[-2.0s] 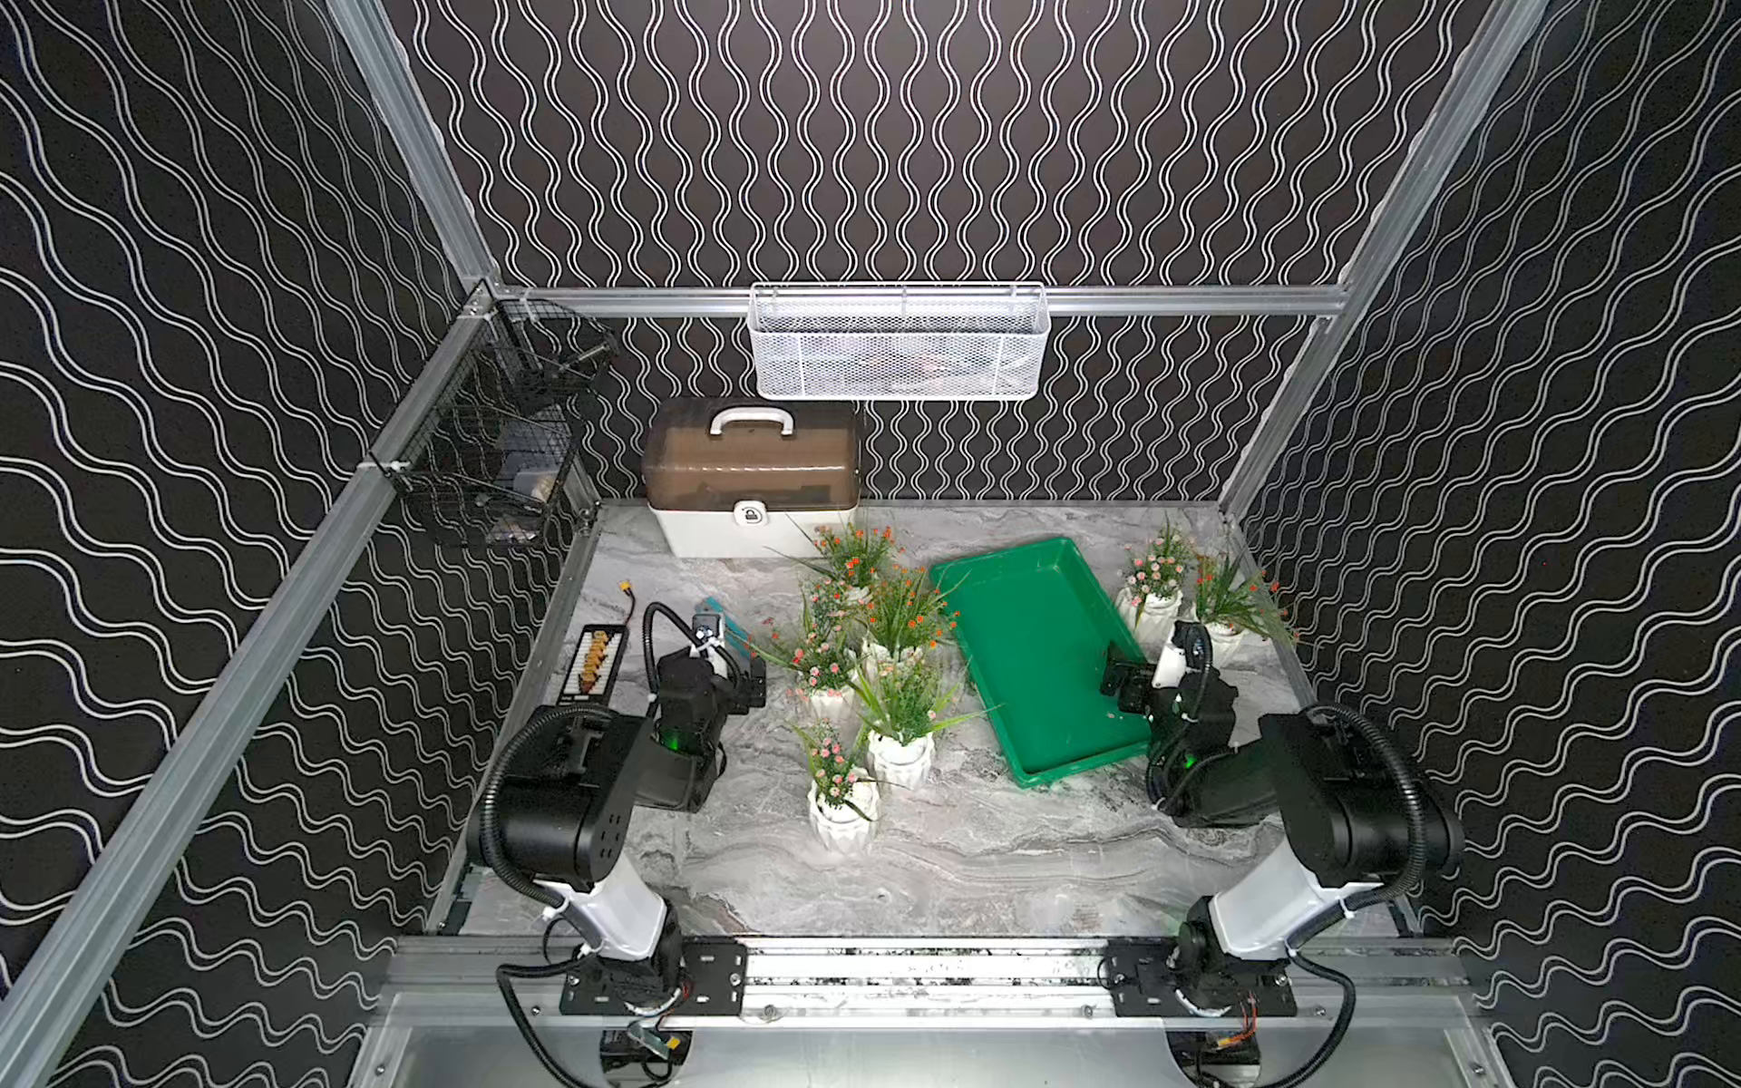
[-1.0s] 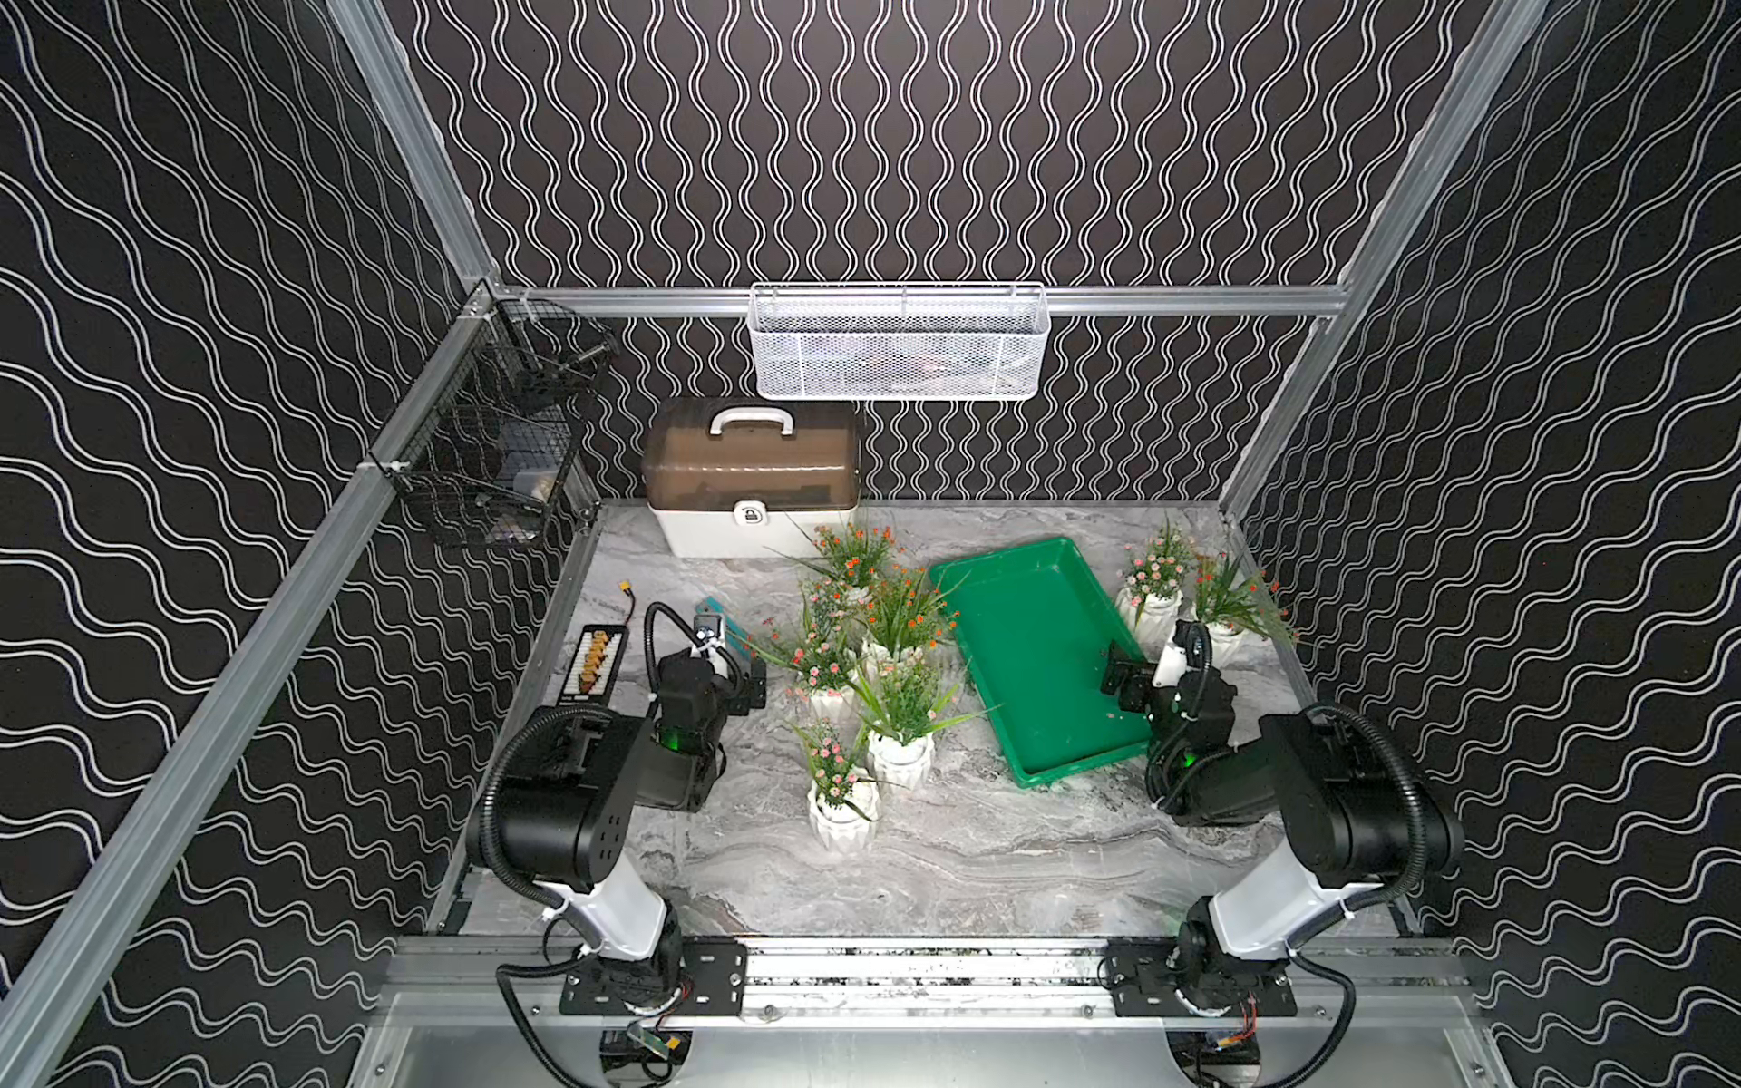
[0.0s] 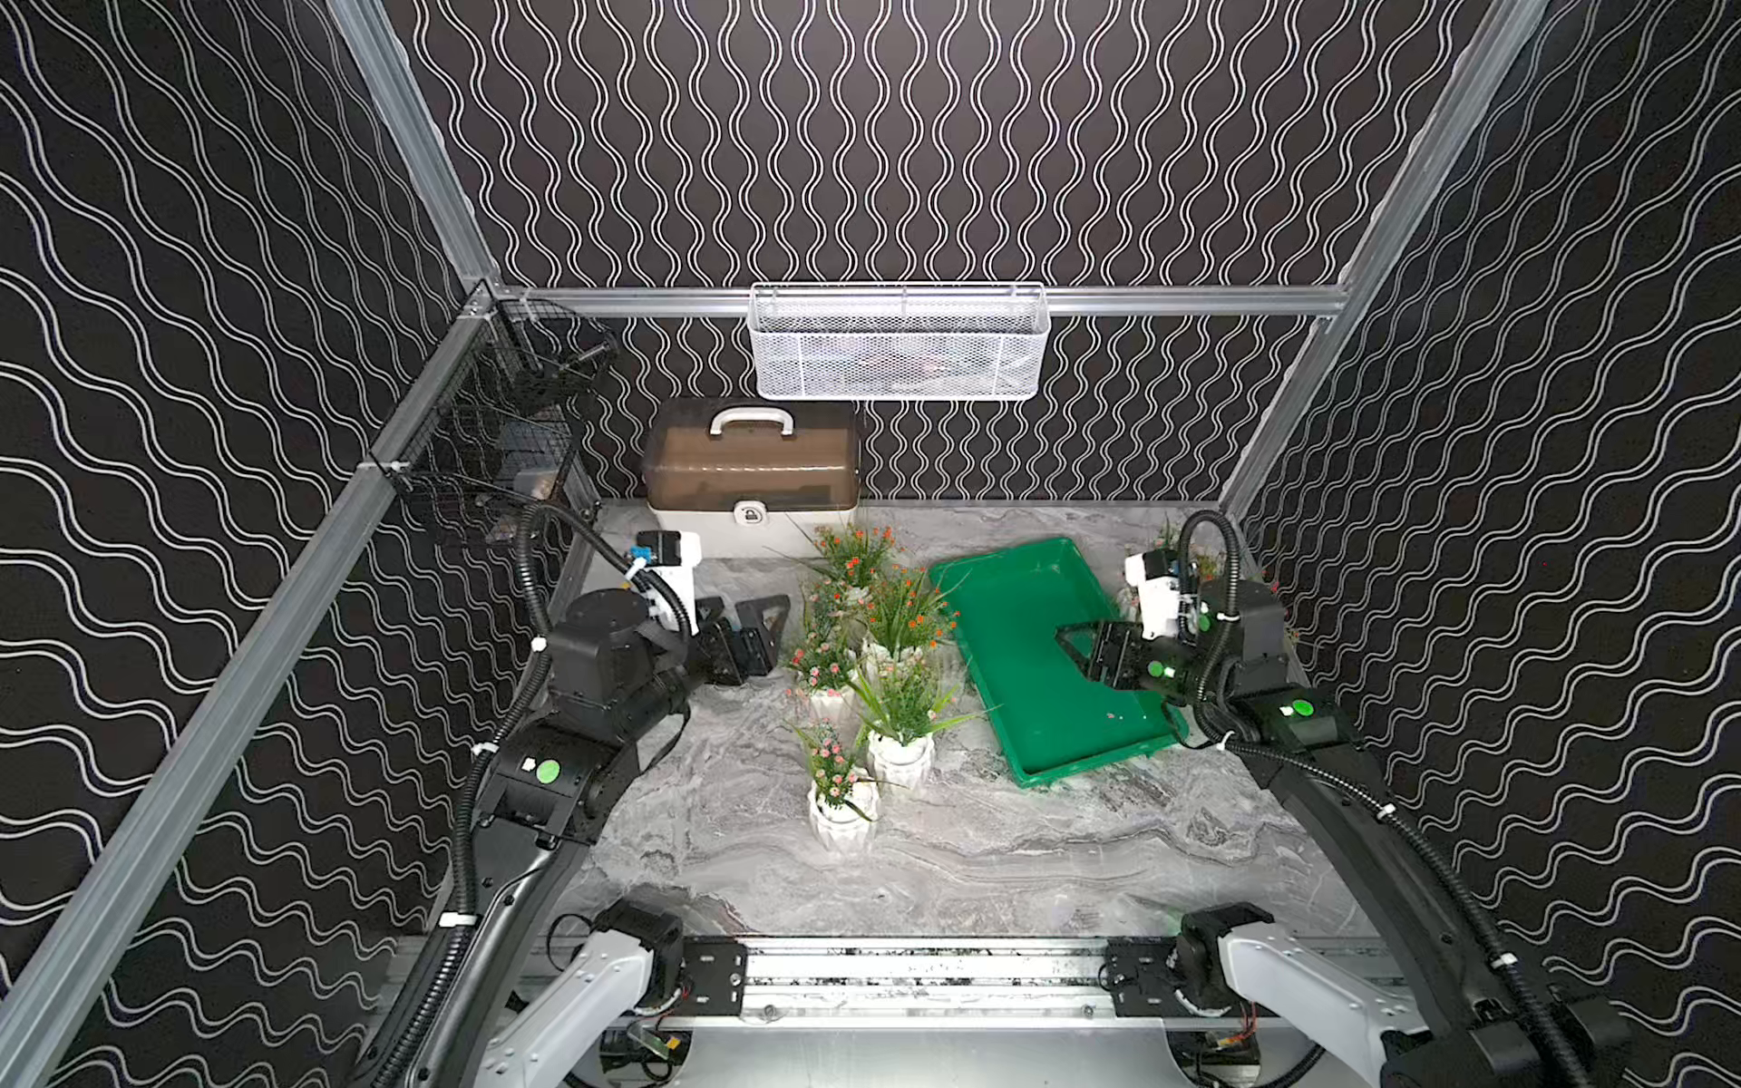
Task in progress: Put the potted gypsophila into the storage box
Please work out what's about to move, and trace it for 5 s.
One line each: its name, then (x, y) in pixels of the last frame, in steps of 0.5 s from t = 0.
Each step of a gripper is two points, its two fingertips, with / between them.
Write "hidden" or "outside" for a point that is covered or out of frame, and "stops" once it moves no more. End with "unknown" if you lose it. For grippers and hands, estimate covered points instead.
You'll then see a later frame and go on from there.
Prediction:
white potted green grassy plant: (900, 724) (900, 724) (900, 724) (900, 724) (900, 724) (900, 724) (899, 724) (907, 728) (925, 715) (993, 628) (1036, 593)
robot's left gripper: (723, 601)/(786, 600) (800, 699)/(837, 712) (802, 706)/(837, 711) (790, 706)/(827, 710) (786, 704)/(823, 707) (787, 705)/(823, 707) (787, 705)/(823, 708) (788, 705)/(823, 708) (787, 705)/(823, 707) (783, 703)/(819, 704) (773, 688)/(808, 704)
robot's right gripper: (1057, 632)/(1089, 635) (1005, 709)/(1020, 712) (961, 759)/(978, 763) (931, 748)/(953, 749) (929, 741)/(947, 742) (921, 743)/(935, 743) (919, 743)/(931, 743) (929, 741)/(934, 741) (951, 727)/(956, 727) (1017, 649)/(1022, 649) (1061, 608)/(1066, 609)

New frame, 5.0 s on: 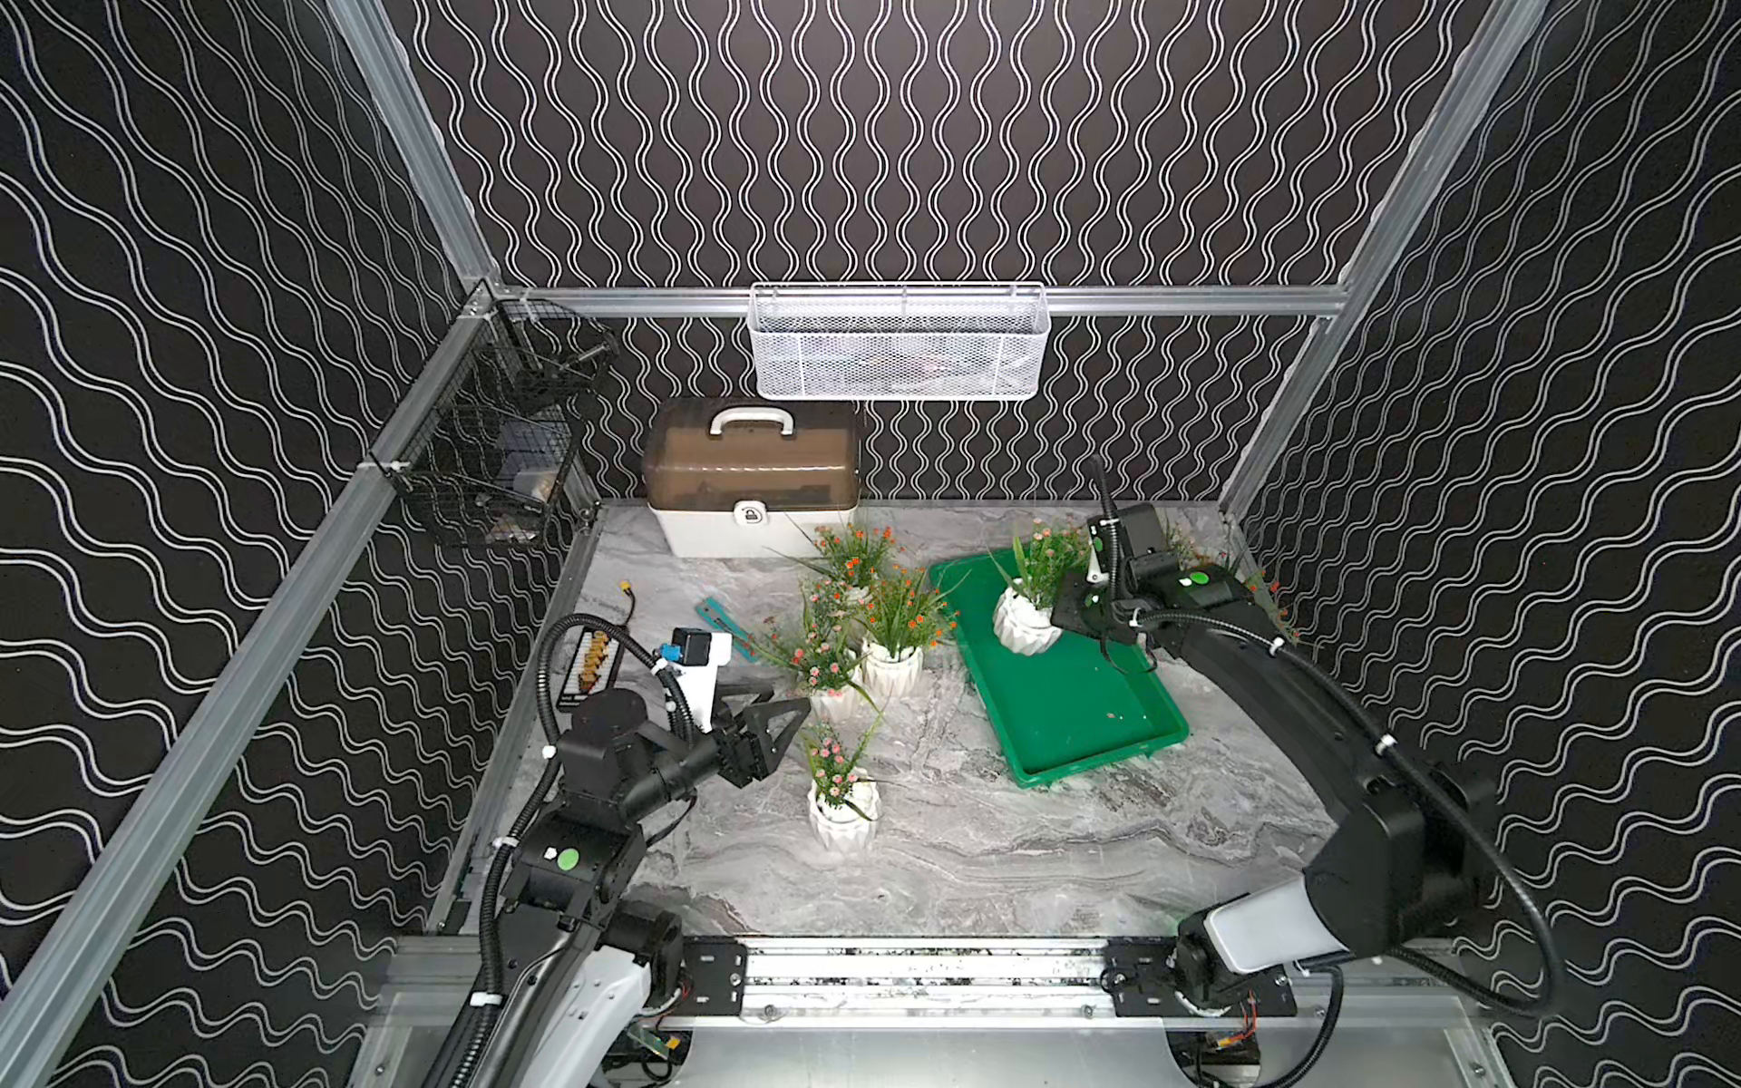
white potted green grassy plant: (1036, 593) (1013, 583) (994, 578) stops
robot's right gripper: (1061, 608)/(1066, 609) (1028, 592)/(1033, 593) (1016, 580)/(1021, 582) (1004, 583)/(1017, 587) (1026, 584)/(1048, 591) (1007, 657)/(1027, 664) (952, 660)/(972, 667) (922, 652)/(941, 660) (911, 645)/(929, 651) stops

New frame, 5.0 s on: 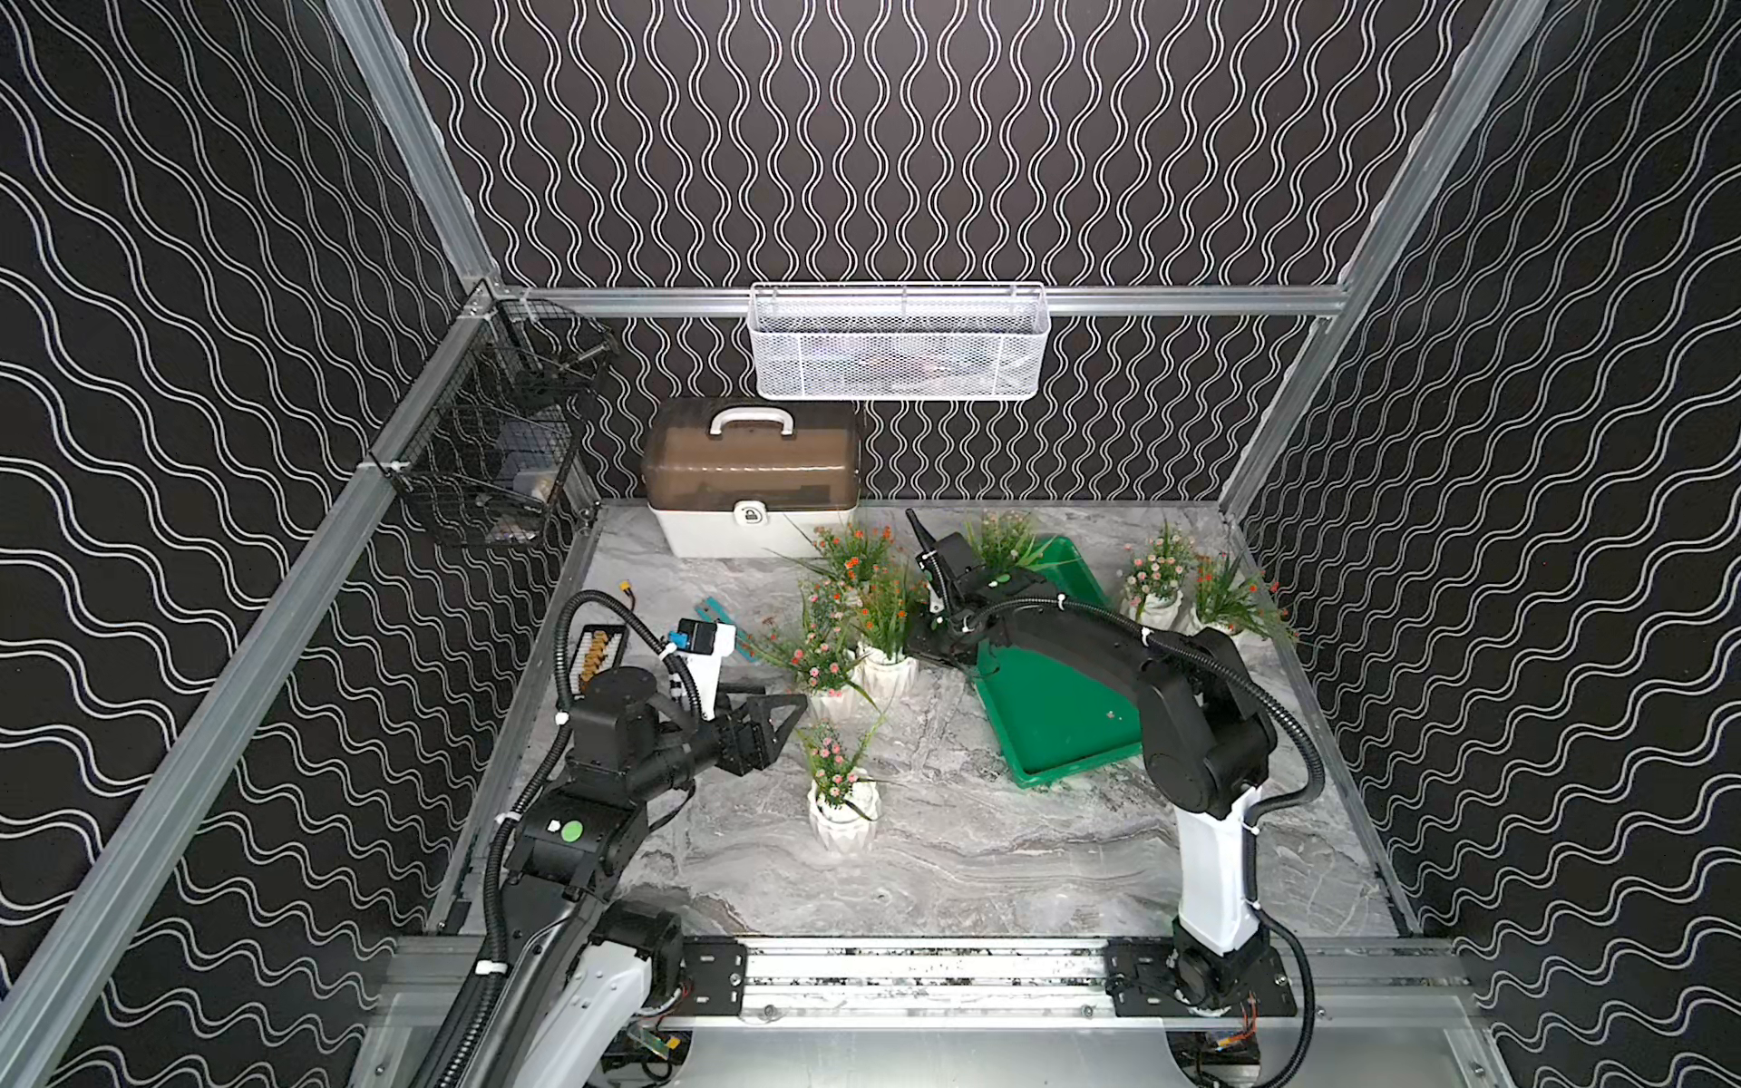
white potted orange-flowered plant: (884, 636) (892, 639) (902, 639) (918, 616) (947, 594) (1050, 586) (1086, 594) (1076, 578) (1063, 572) stops
robot's right gripper: (904, 652)/(918, 655) (913, 652)/(922, 654) (925, 656)/(931, 657) (940, 636)/(945, 637) (976, 616)/(982, 617) (1070, 609)/(1077, 610) (1122, 620)/(1128, 622) (1101, 598)/(1107, 600) (1088, 584)/(1094, 586) (1079, 582)/(1086, 585) (1071, 585)/(1081, 588)

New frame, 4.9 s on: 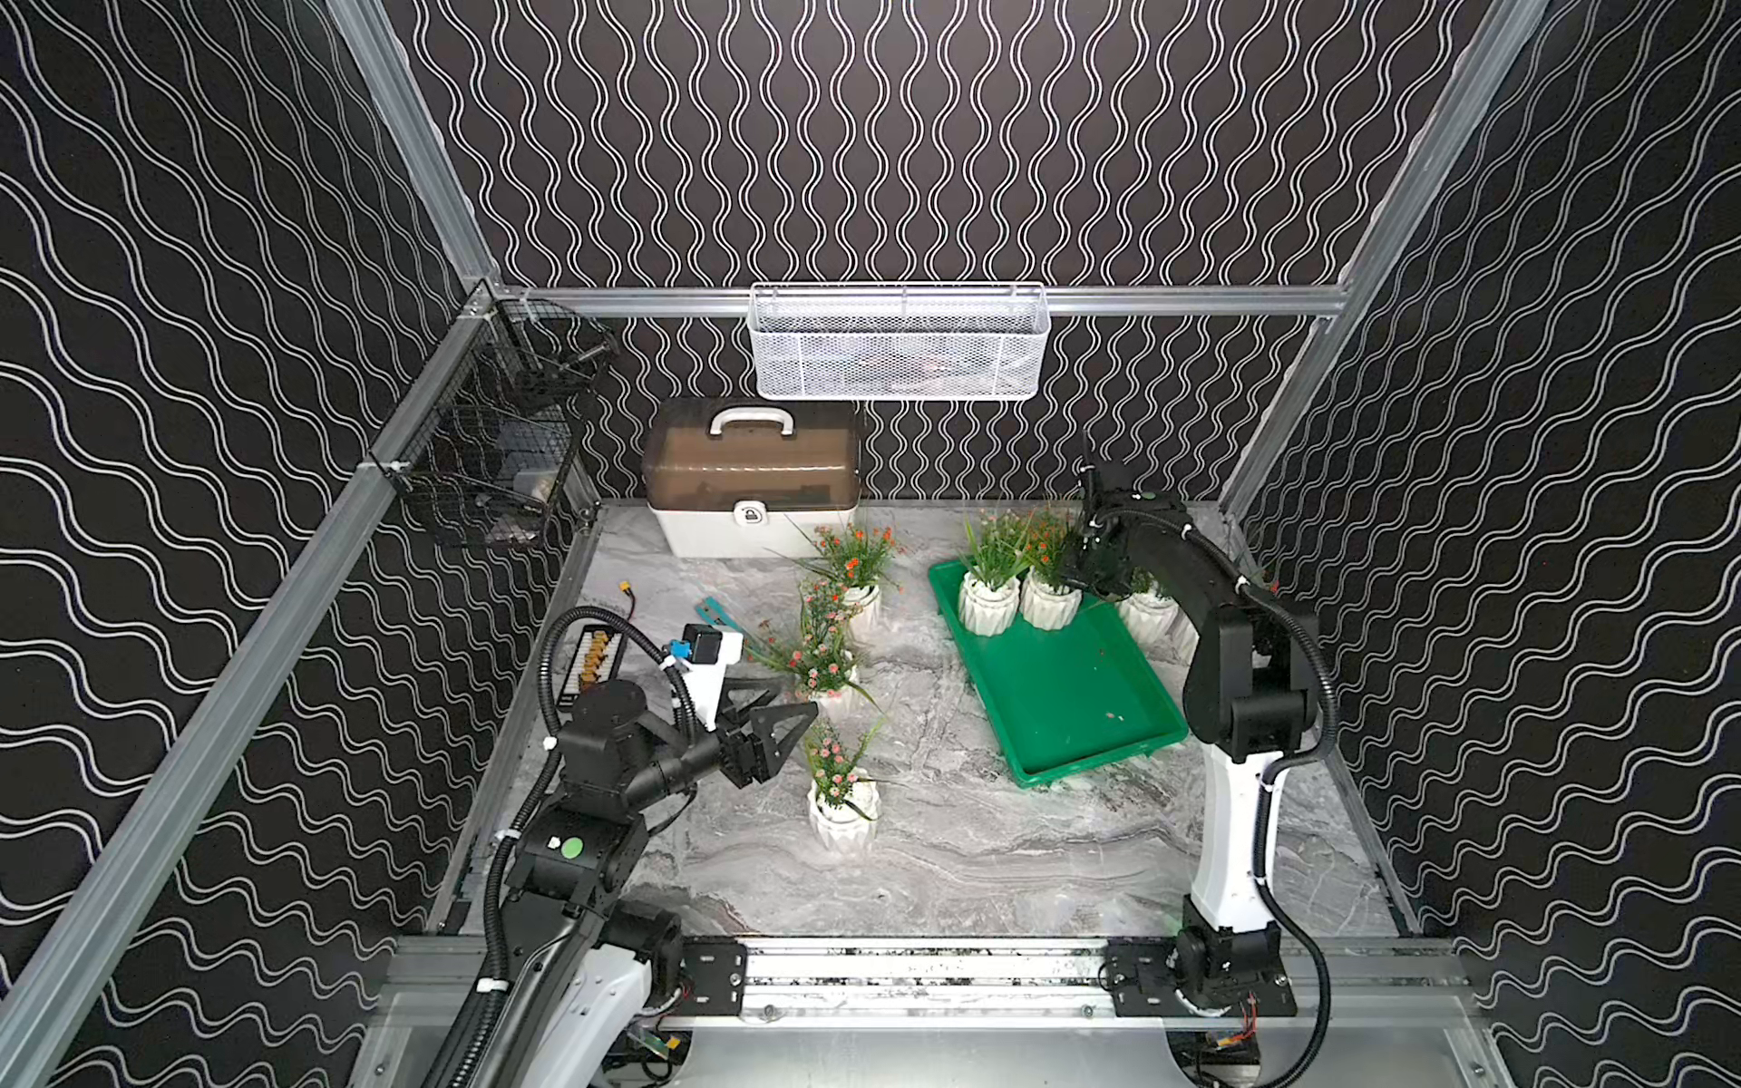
robot's right gripper: (1072, 584)/(1082, 587) (1067, 586)/(1077, 590) (1083, 592)/(1100, 598) (1060, 635)/(1078, 644) (1013, 650)/(1032, 661) (934, 610)/(952, 622) (885, 597)/(902, 607) (872, 596)/(887, 604) (867, 584)/(880, 590) stops

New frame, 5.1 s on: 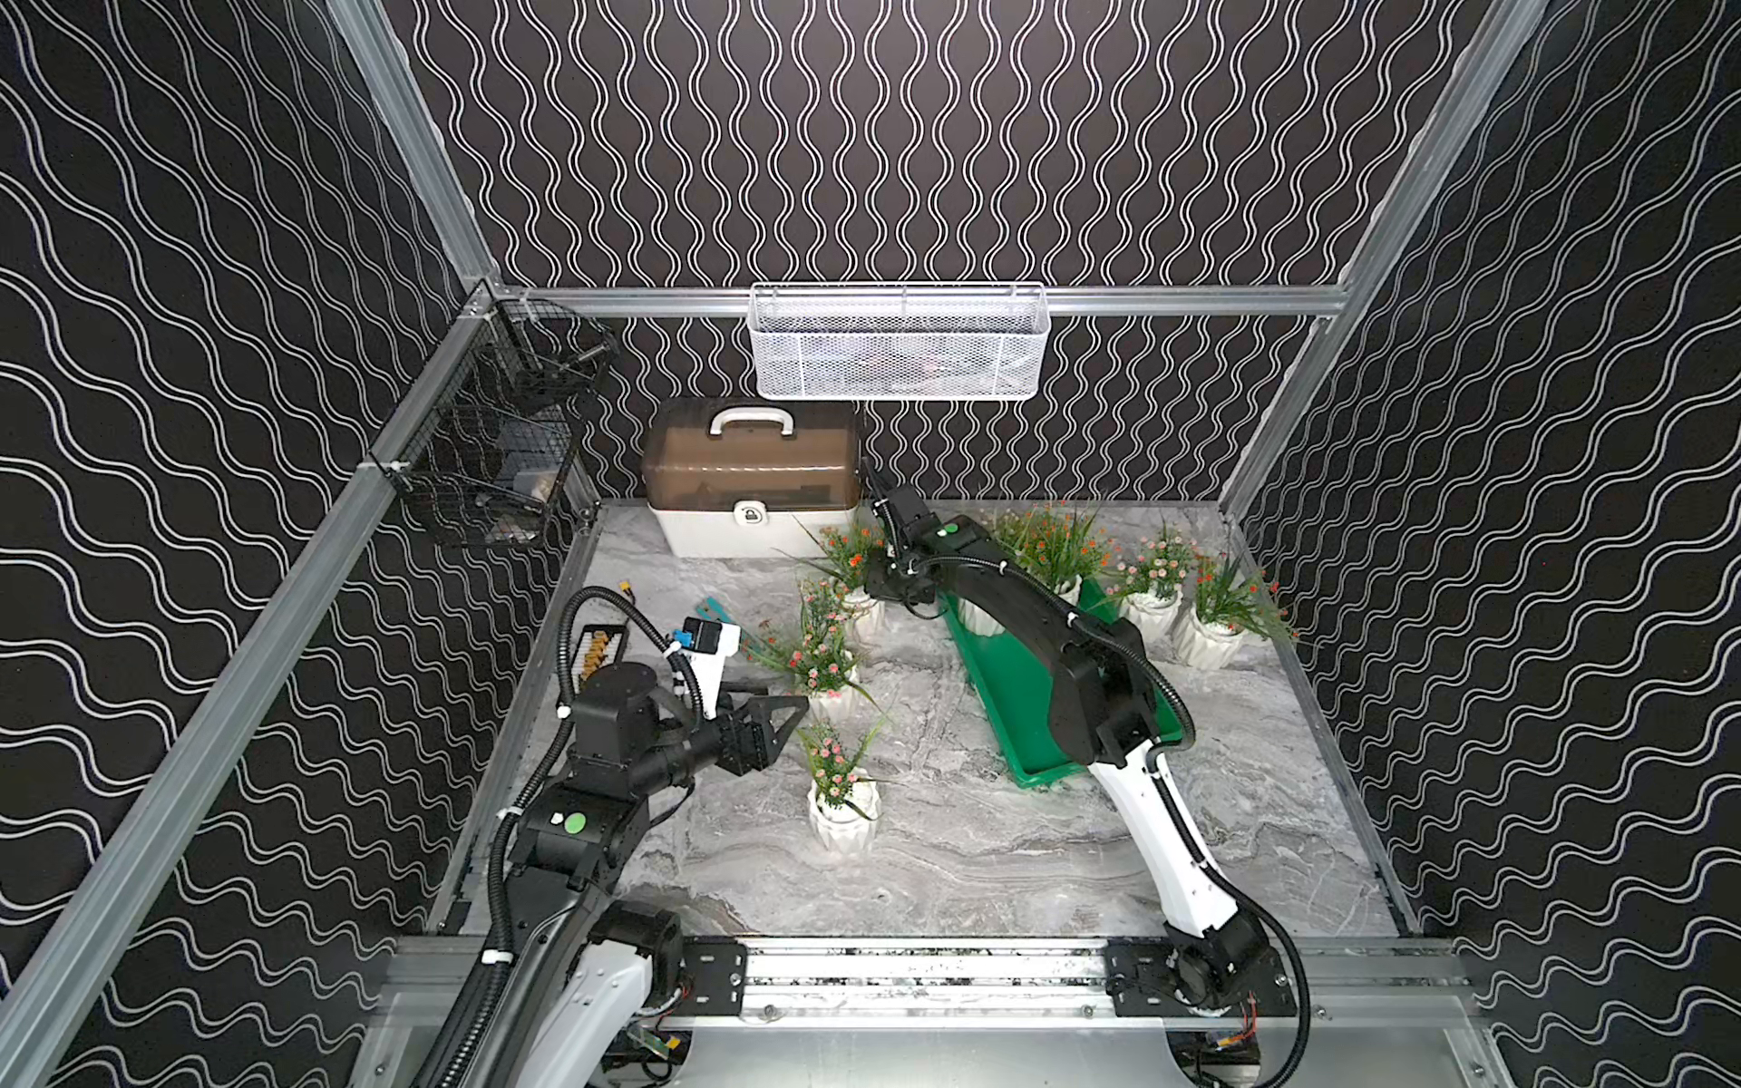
white potted red-flowered plant: (854, 579) (857, 582) (865, 591) (876, 591) (897, 582) (935, 588) (997, 612) (1047, 627) (1035, 641) (1021, 634) (1014, 627)
robot's left gripper: (767, 690)/(806, 703) (767, 690)/(806, 703) (767, 690)/(806, 702) (766, 689)/(804, 701) (769, 689)/(807, 702) (780, 684)/(814, 703) (814, 702)/(842, 728) (824, 724)/(857, 754) (808, 717)/(847, 745) (796, 709)/(838, 736) (793, 707)/(836, 732)
robot's right gripper: (874, 588)/(887, 591) (873, 591)/(884, 593) (888, 596)/(891, 596) (902, 596)/(905, 597) (918, 584)/(922, 585) (959, 594)/(963, 595) (1029, 621)/(1033, 622) (1078, 635)/(1082, 636) (1062, 648)/(1066, 649) (1047, 641)/(1051, 642) (1036, 631)/(1039, 632)

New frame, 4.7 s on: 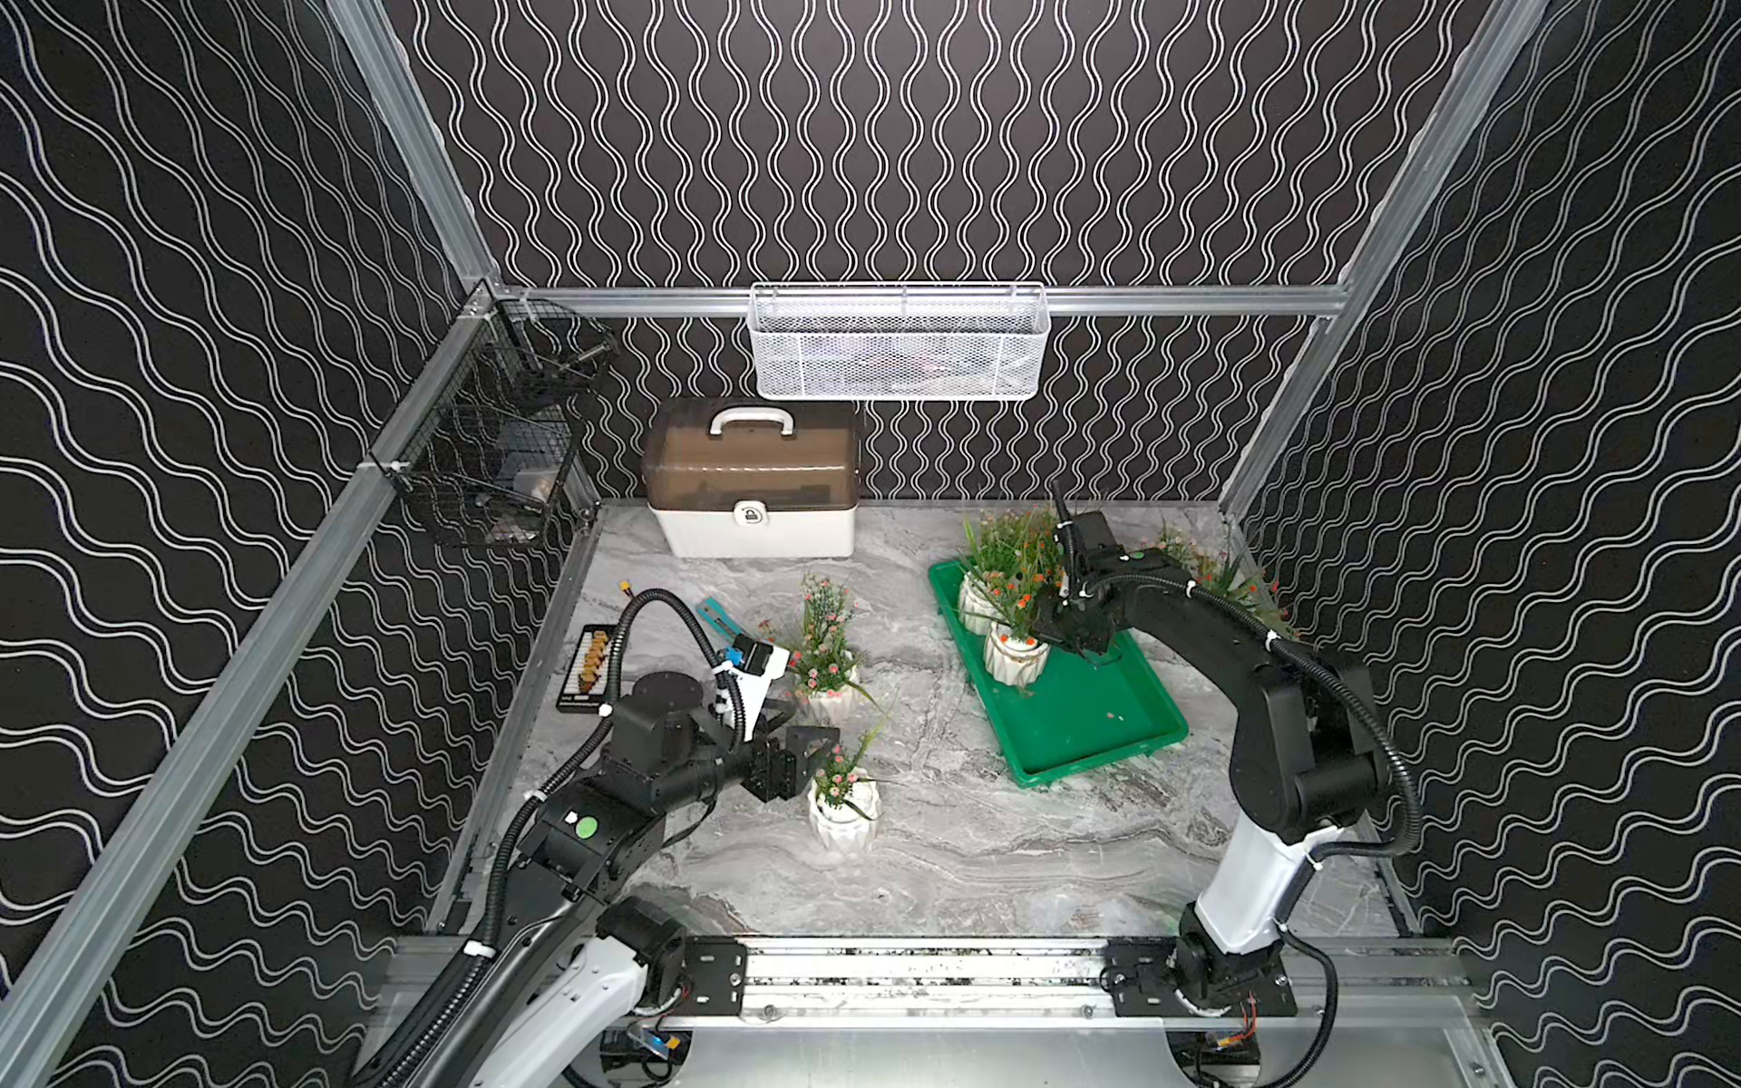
robot's left gripper: (795, 708)/(837, 734) (792, 707)/(835, 731) (790, 705)/(832, 728) (783, 701)/(827, 720) (775, 707)/(818, 721) (754, 722)/(801, 730) (731, 770)/(781, 782) (734, 779)/(782, 791) (744, 773)/(790, 786) stops
robot's right gripper: (1043, 637)/(1047, 638) (1033, 630)/(1037, 631) (1030, 623)/(1044, 629) (1051, 637)/(1072, 644) (978, 699)/(998, 705) (913, 758)/(932, 760) (871, 781)/(891, 781) (864, 791)/(881, 789) (862, 795)/(879, 793) (865, 795)/(879, 793) (880, 795)/(886, 794)

